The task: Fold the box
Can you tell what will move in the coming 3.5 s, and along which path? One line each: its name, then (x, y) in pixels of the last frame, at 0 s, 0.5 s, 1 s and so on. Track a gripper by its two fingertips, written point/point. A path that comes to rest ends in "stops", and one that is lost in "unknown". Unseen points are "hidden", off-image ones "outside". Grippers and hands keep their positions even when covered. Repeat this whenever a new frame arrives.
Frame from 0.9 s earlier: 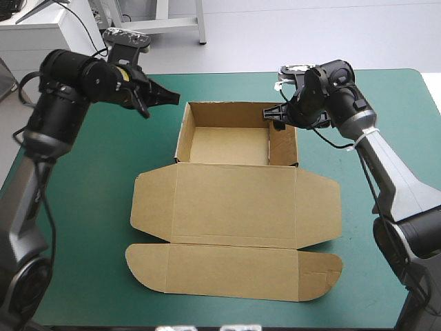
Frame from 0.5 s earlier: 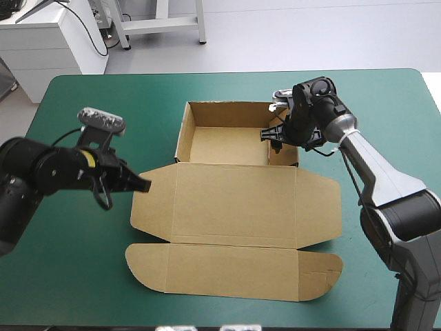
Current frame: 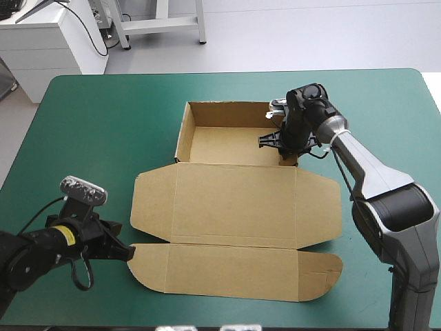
open brown cardboard box: (236, 205) (256, 185) (333, 148) (368, 156) (375, 167) stops
left gripper: (134, 254)/(121, 227) (129, 277)/(118, 245) (127, 280)/(116, 246) (128, 279)/(116, 244) (128, 279)/(116, 244) (128, 279)/(116, 244) (113, 300)/(103, 250) (103, 314)/(94, 254)
right gripper: (285, 159)/(291, 158) (301, 132)/(307, 131) (395, 109)/(401, 109) (436, 120)/(438, 122) (437, 119)/(440, 130) (407, 123)/(438, 127) (371, 205)/(395, 175) (348, 260)/(366, 208)

